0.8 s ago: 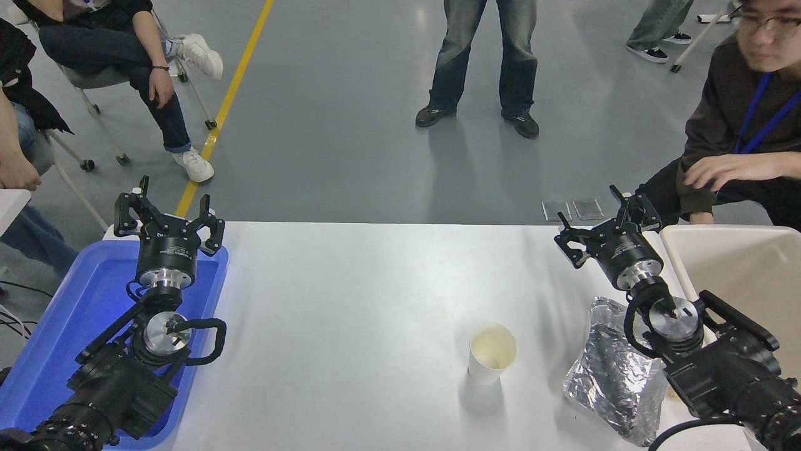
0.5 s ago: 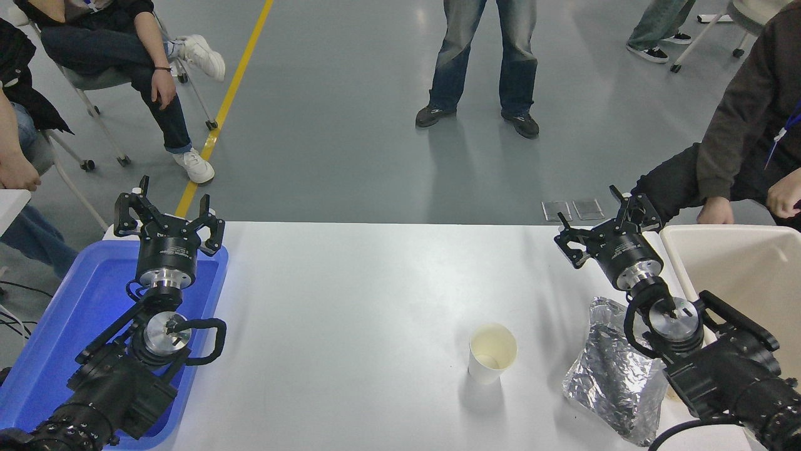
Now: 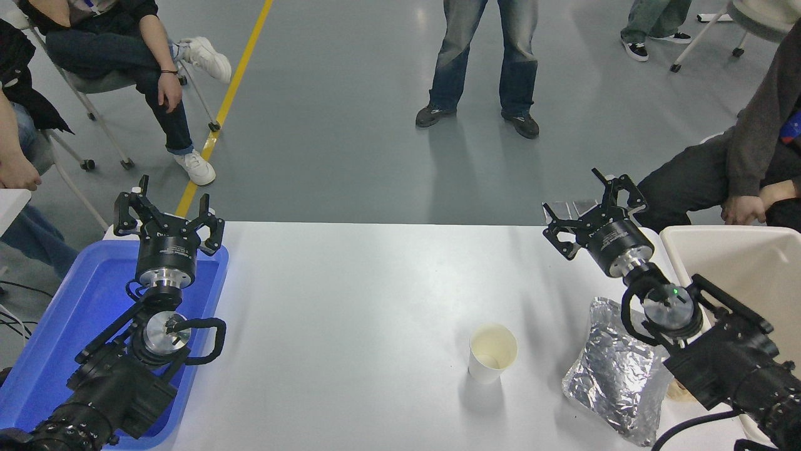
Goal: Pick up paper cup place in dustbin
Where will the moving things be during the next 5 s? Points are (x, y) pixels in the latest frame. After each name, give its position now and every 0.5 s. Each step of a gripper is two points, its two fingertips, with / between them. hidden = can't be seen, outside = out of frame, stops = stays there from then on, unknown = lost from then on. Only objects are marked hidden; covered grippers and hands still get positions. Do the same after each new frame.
robot's right gripper: (586, 167)/(545, 202) (553, 122)/(542, 174) (534, 155)/(577, 180) (549, 227)/(613, 221) (510, 243)/(582, 241) (479, 272)/(549, 272) (436, 315)/(494, 310) (471, 331)/(521, 323) (493, 339)/(540, 330) (515, 348)/(526, 345) (521, 346)/(521, 346)

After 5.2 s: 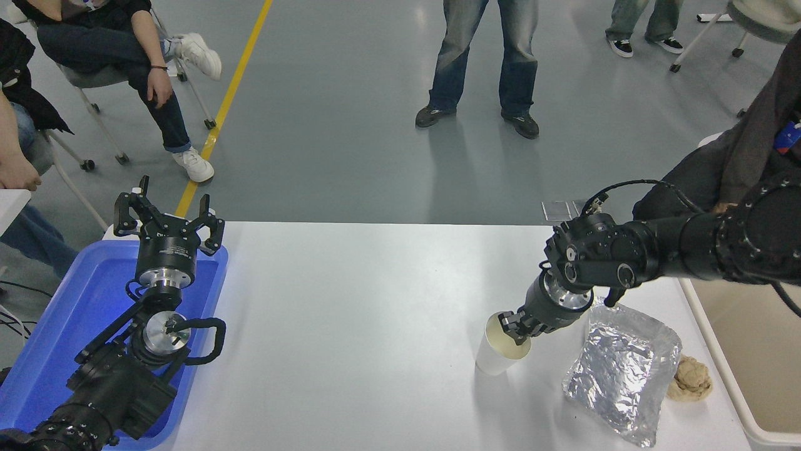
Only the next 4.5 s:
white paper cup: (502, 343) (539, 278) (601, 211) (691, 218) (797, 264) (787, 297) (765, 322) hidden hidden hidden
robot's right gripper: (524, 334)/(524, 334) (571, 255)/(571, 255) (620, 200)/(620, 200) (740, 206)/(740, 206) outside outside (771, 318)/outside (740, 304)/outside (681, 265)/(739, 267) (581, 262)/(644, 261)

